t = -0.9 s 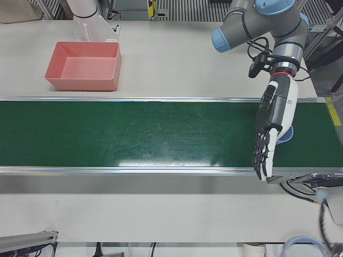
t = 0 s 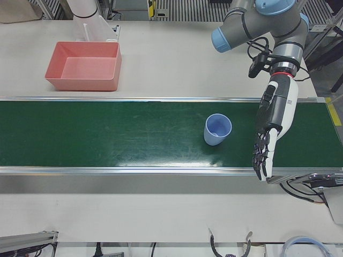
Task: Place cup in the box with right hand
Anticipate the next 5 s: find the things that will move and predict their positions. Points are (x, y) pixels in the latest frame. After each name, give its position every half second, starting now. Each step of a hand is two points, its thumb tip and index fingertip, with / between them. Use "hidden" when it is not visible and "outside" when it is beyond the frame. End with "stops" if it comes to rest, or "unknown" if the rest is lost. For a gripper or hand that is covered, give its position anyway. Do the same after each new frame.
blue plastic cup: (217, 130) (185, 129) (153, 129) (121, 129) (88, 129) (56, 128) (25, 128) hidden hidden hidden hidden

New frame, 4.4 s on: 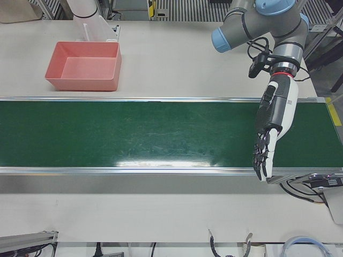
blue plastic cup: hidden hidden hidden hidden hidden hidden hidden (17, 35) (53, 39) (76, 55) (84, 74)
left robot hand: outside outside outside outside outside outside outside outside (60, 31)/(67, 40) (61, 28)/(66, 45) (50, 22)/(54, 50)

